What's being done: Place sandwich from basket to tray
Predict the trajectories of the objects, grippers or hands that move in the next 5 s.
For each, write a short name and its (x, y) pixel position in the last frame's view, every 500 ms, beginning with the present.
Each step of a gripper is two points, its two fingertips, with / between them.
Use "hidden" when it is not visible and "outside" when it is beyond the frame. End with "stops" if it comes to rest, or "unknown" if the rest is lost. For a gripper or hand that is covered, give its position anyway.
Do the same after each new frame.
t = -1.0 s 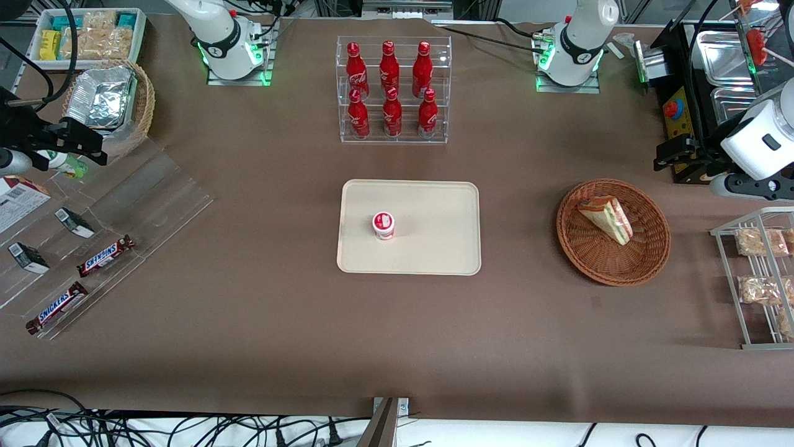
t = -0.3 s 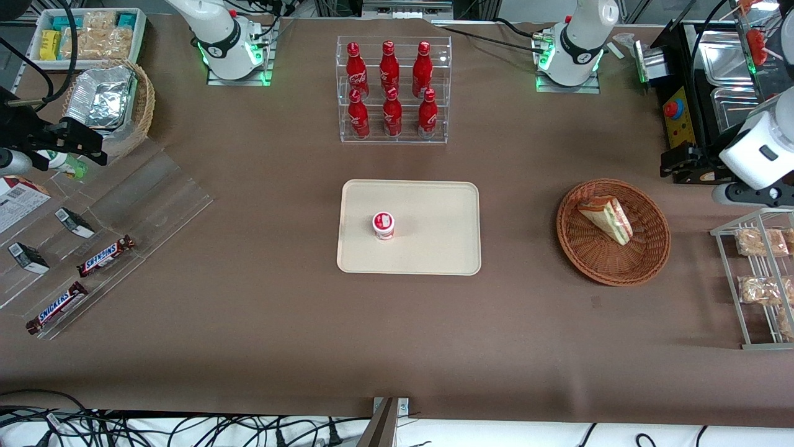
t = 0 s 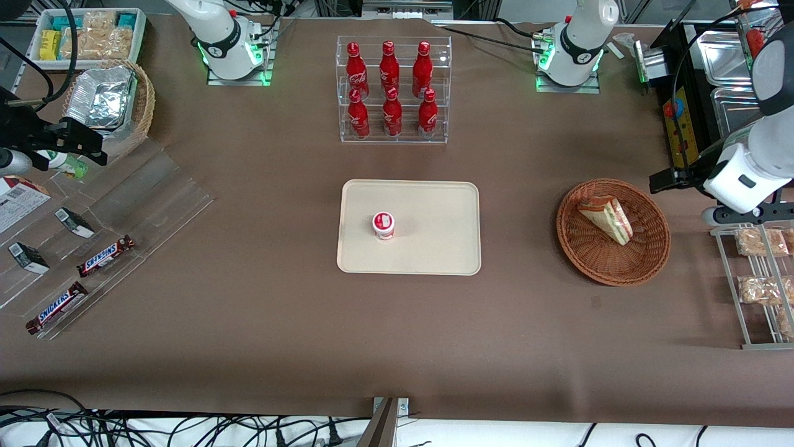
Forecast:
wrapped triangular sandwich: (607, 219) (607, 219) (607, 219) (607, 219) (607, 219) (607, 219) (607, 221) (629, 219) (659, 215) (616, 214) (541, 210)
gripper: (653, 188)/(700, 185) (635, 210)/(673, 194) (624, 222)/(653, 201) (608, 223)/(633, 201) (600, 220)/(622, 200) (597, 221)/(614, 204) (600, 218)/(607, 211) (624, 212)/(629, 208) (655, 206)/(662, 203) (610, 200)/(619, 200) (540, 185)/(549, 186)

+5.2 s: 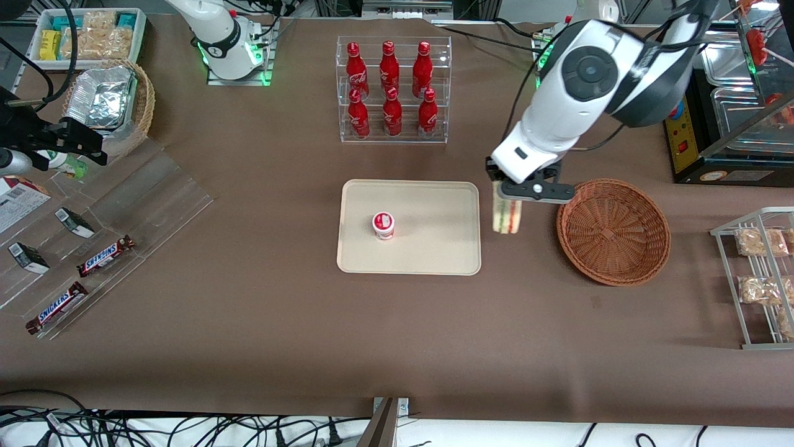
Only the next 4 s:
wrapped triangular sandwich: (506, 207) (471, 213) (456, 217) (450, 220) stops
gripper: (504, 186)/(512, 186) (467, 195)/(474, 195) (452, 206)/(459, 206) (447, 209)/(452, 209) (442, 210)/(456, 210) (439, 221)/(473, 220) (475, 242)/(513, 234) (529, 245)/(569, 229) (557, 235)/(600, 221)

